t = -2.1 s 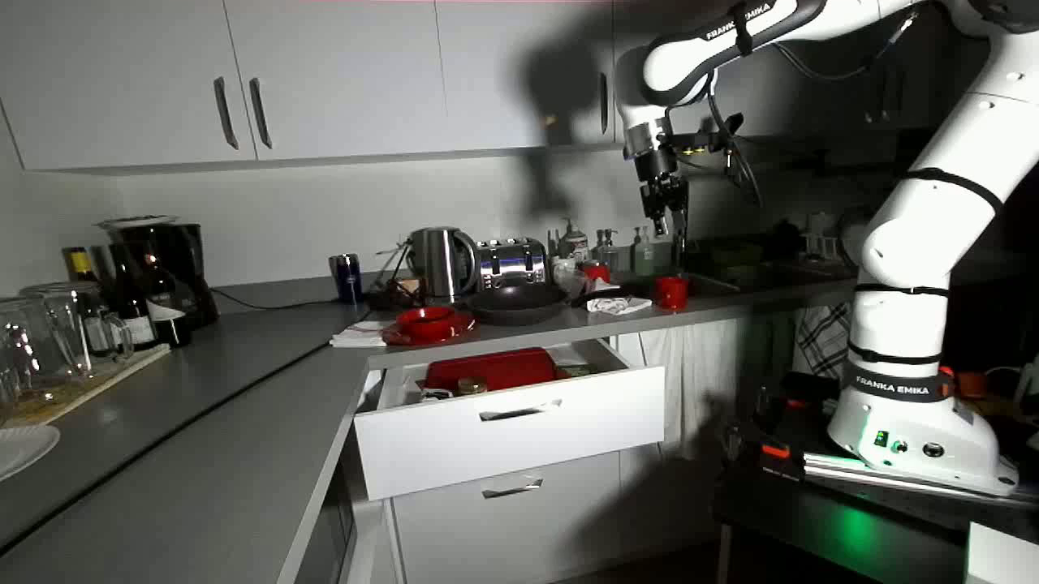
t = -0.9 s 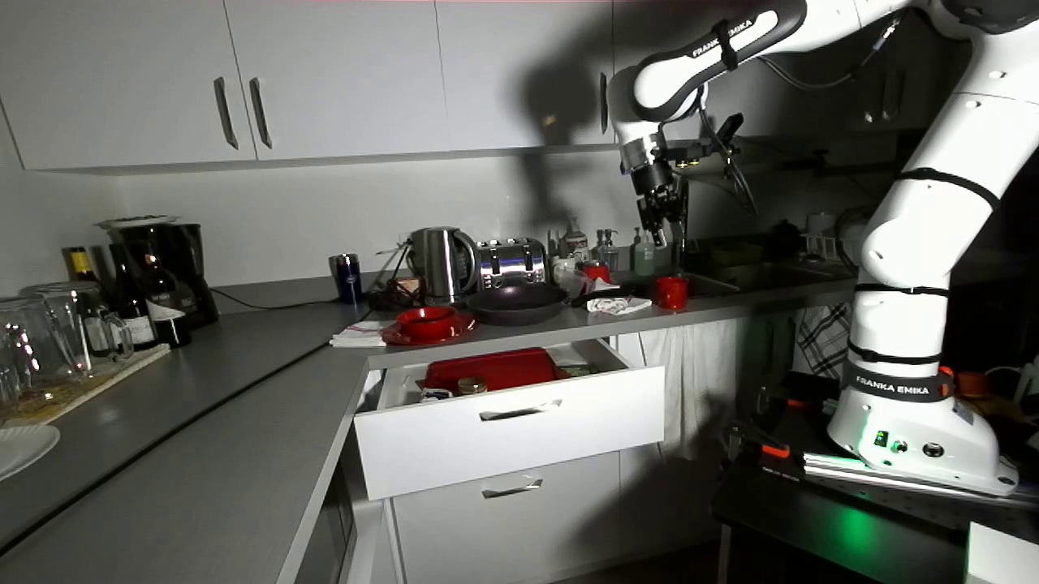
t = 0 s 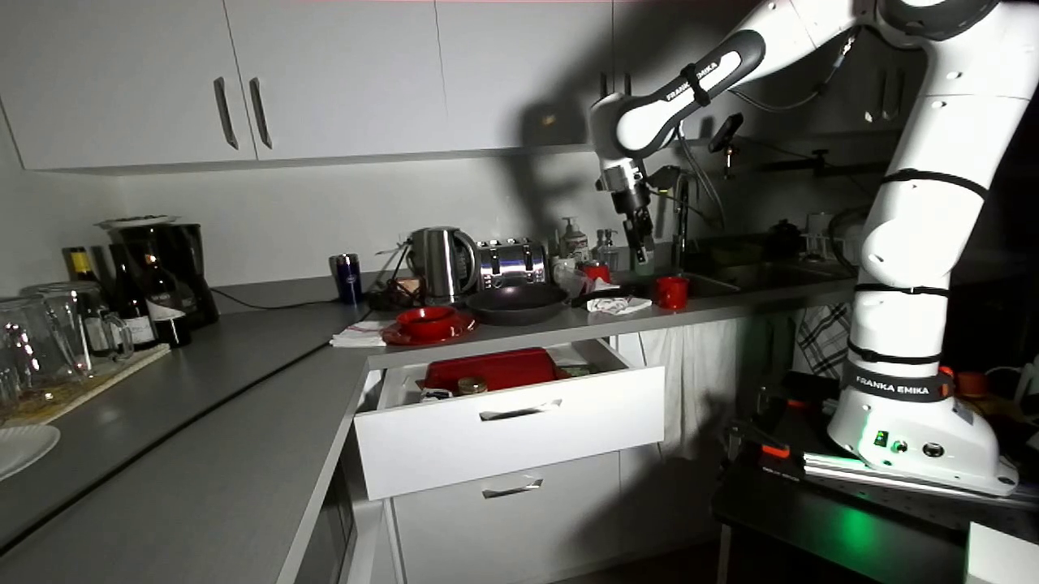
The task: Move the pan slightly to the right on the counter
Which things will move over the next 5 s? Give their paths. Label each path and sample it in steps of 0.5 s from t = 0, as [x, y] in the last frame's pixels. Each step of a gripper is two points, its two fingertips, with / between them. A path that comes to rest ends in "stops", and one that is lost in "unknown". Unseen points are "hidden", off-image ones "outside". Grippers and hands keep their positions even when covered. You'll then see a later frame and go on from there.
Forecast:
gripper: [651, 250]/[644, 263] [632, 248]/[631, 260] [611, 247]/[615, 260] [590, 248]/[601, 263] [581, 252]/[594, 266] [581, 251]/[594, 266] [579, 259]/[591, 273] [568, 269]/[579, 280] [553, 270]/[561, 280] [546, 279]/[553, 288] [535, 288]/[543, 295]

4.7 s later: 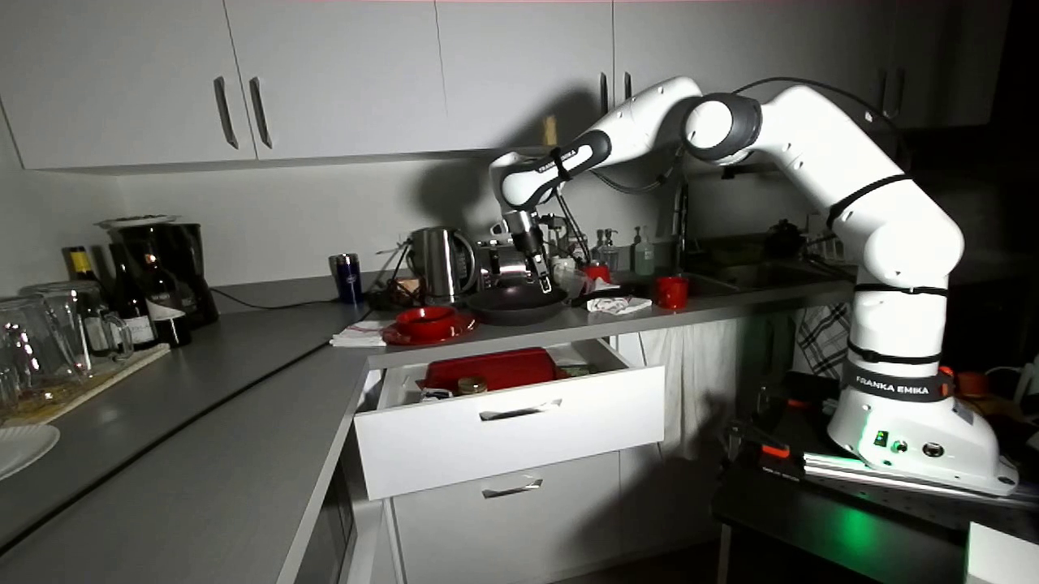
gripper: [541, 284]/[548, 291] [533, 291]/[542, 297] [525, 296]/[533, 304] [523, 301]/[531, 311] [527, 308]/[535, 318] [530, 314]/[535, 319] [532, 316]/[533, 318] [531, 317]/[532, 318] [530, 318]/[530, 319] [533, 319]/[534, 320] [545, 317]/[546, 318]

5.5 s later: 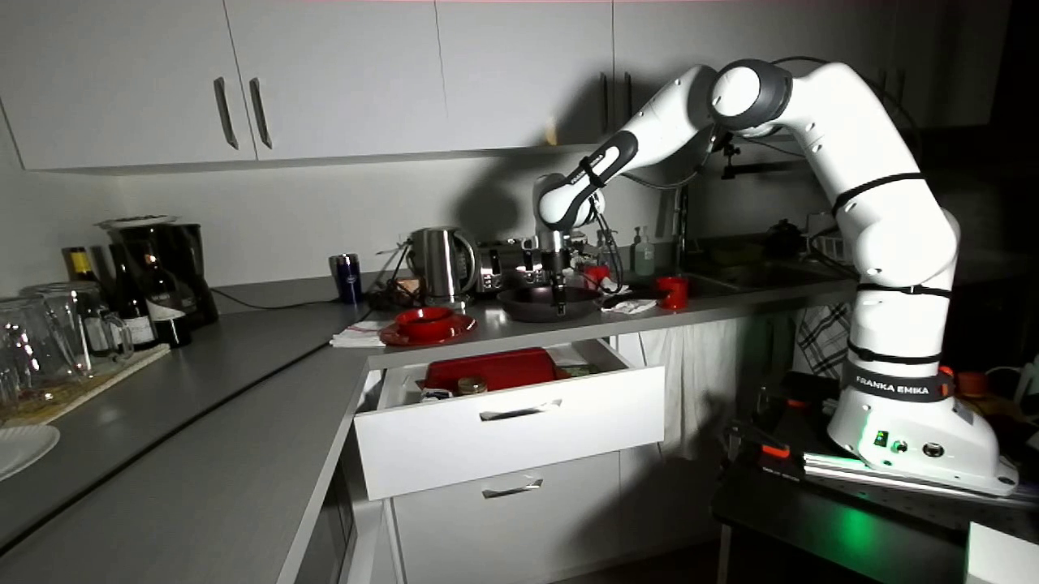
black frying pan: [555, 302] [559, 303] [564, 304] [569, 305] [575, 305] stops
gripper: [560, 315]/[561, 316] [565, 316]/[565, 318] [568, 317]/[569, 319] [575, 319]/[576, 320] [590, 317]/[592, 318] [599, 315]/[601, 316] [606, 315]/[614, 318] [605, 311]/[621, 315] [595, 297]/[611, 303] [586, 284]/[593, 287] [578, 288]/[573, 283]

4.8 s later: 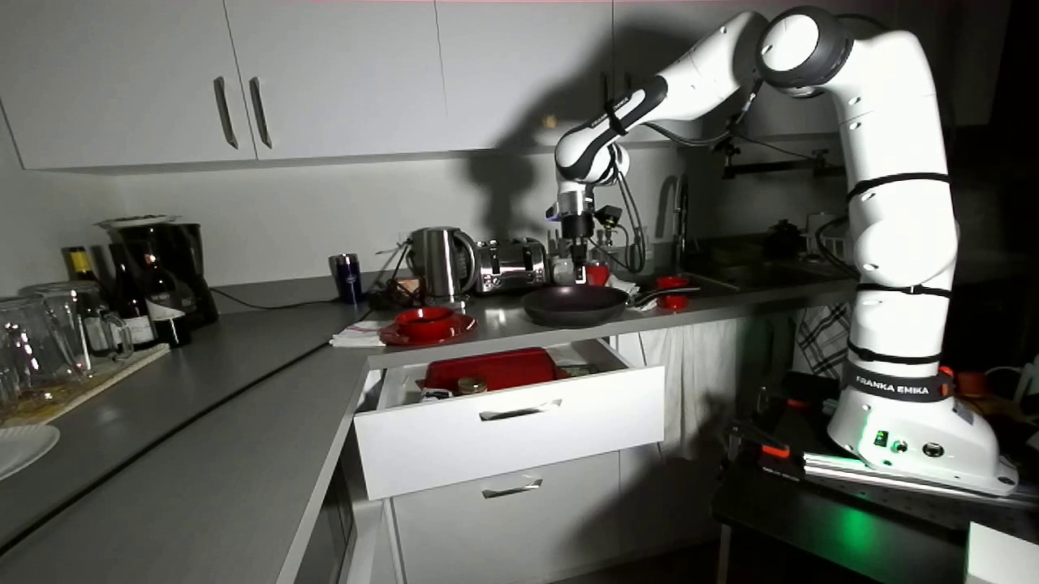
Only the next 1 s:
gripper: [581, 286]/[582, 284] [574, 288]/[562, 280] [570, 278]/[550, 265]

